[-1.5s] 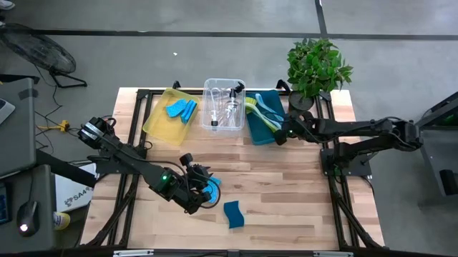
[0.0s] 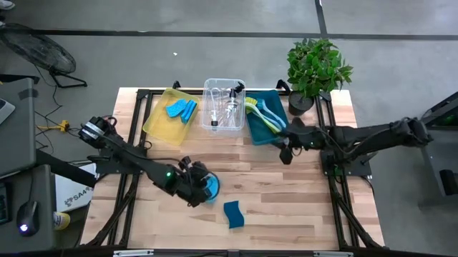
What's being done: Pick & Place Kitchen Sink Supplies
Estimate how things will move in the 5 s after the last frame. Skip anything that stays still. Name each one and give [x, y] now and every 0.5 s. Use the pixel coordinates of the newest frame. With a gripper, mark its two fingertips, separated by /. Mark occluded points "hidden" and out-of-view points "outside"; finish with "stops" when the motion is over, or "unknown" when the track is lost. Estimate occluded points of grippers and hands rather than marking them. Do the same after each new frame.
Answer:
robot's right gripper: [270, 141]/[273, 134] [272, 161]/[273, 152] [273, 163]/[274, 154] [273, 163]/[274, 154] [273, 163]/[274, 154] [273, 163]/[274, 154] [273, 164]/[274, 154] [255, 182]/[255, 173] stops

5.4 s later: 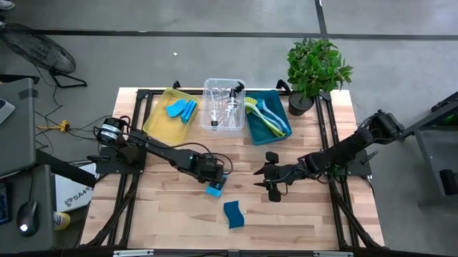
light blue sponge: [217, 186] [216, 185] [215, 185] [211, 183] [203, 174] [192, 159] [184, 135] [176, 113] [173, 107] stops
robot's left gripper: [209, 177]/[217, 182] [209, 179]/[217, 183] [210, 179]/[213, 181] [211, 178]/[212, 178] [202, 167]/[202, 167] [187, 150]/[187, 150] [184, 128]/[184, 128] [171, 106]/[171, 106] [165, 97]/[165, 97] [166, 96]/[166, 96] [169, 98]/[169, 98]

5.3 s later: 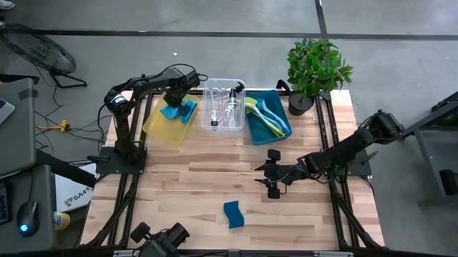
robot's left gripper: [170, 105]/[170, 105] [170, 106]/[171, 108] [164, 102]/[169, 107] [165, 105]/[171, 109] [179, 119]/[184, 125] [177, 132]/[182, 138] [179, 145]/[184, 151] [178, 156]/[184, 162] [180, 158]/[186, 165] stops
robot's right gripper: [255, 180]/[255, 171] [254, 178]/[254, 169] [254, 179]/[254, 170] [254, 179]/[254, 170] [254, 179]/[254, 170] [254, 186]/[253, 177] [248, 196]/[245, 187] [239, 201]/[236, 192] [239, 207]/[236, 198] stops

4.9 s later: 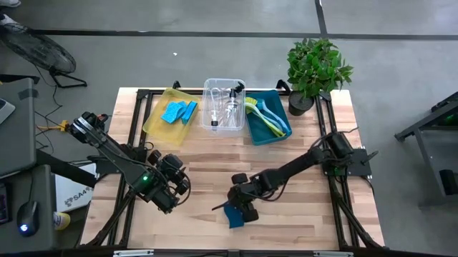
blue sponge with dark scouring pad: [234, 214] [234, 215] [235, 215] [235, 216] [233, 214] [227, 199] [219, 178] [215, 172] stops
robot's left gripper: [180, 160]/[186, 167] [180, 161]/[186, 167] [180, 161]/[186, 167] [180, 161]/[186, 167] [180, 161]/[186, 167] [182, 163]/[188, 169] [192, 162]/[197, 168] [202, 164]/[207, 172] [210, 161]/[214, 168] [212, 164]/[214, 167] [213, 166]/[213, 166]
robot's right gripper: [236, 208]/[234, 199] [236, 207]/[234, 202] [237, 209]/[235, 202] [236, 207]/[235, 204] [235, 203]/[234, 203] [231, 192]/[231, 192] [225, 171]/[225, 171] [223, 166]/[223, 166] [221, 163]/[221, 163] [220, 164]/[220, 164] [220, 168]/[220, 166]

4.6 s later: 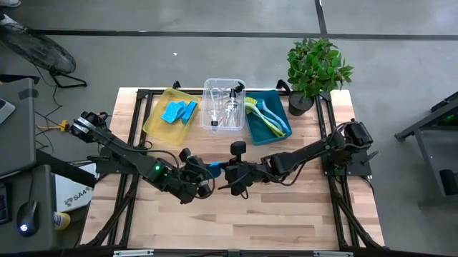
blue sponge with dark scouring pad: [213, 170] [213, 169] [210, 162] [199, 146] [180, 130] [174, 122] [171, 116] [170, 113] [170, 113] [170, 113] hidden
robot's left gripper: [213, 165]/[213, 166] [213, 166]/[213, 166] [211, 161]/[211, 161] [202, 147]/[202, 147] [182, 130]/[182, 130] [169, 118]/[169, 118] [160, 108]/[160, 108] [165, 102]/[165, 103] [167, 103]/[168, 104] [166, 101]/[174, 105] [169, 94]/[178, 99]
robot's right gripper: [220, 164]/[220, 164] [220, 169]/[220, 165] [236, 167]/[236, 155] [245, 173]/[246, 162] [244, 176]/[245, 165] [244, 176]/[244, 165] [244, 176]/[244, 165] [244, 176]/[244, 165] [244, 176]/[244, 165] [245, 176]/[246, 165] [248, 171]/[249, 160]

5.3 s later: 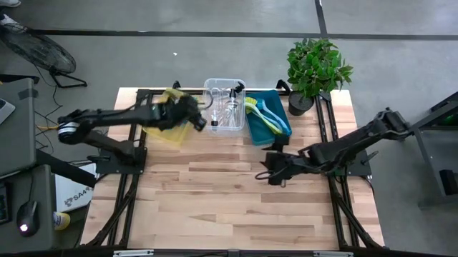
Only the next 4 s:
robot's left gripper: [191, 104]/[199, 109] [203, 140]/[205, 149] [192, 141]/[192, 150] [186, 141]/[186, 151] [182, 141]/[182, 151] [182, 141]/[182, 150] [180, 135]/[182, 144] [179, 130]/[182, 139] [179, 130]/[182, 139]
robot's right gripper: [259, 162]/[260, 151] [278, 162]/[280, 152] [277, 159]/[278, 149] [275, 156]/[275, 146] [278, 152]/[277, 142] [283, 146]/[284, 139] [283, 140]/[285, 135] [284, 137]/[285, 133] [284, 137]/[285, 133]

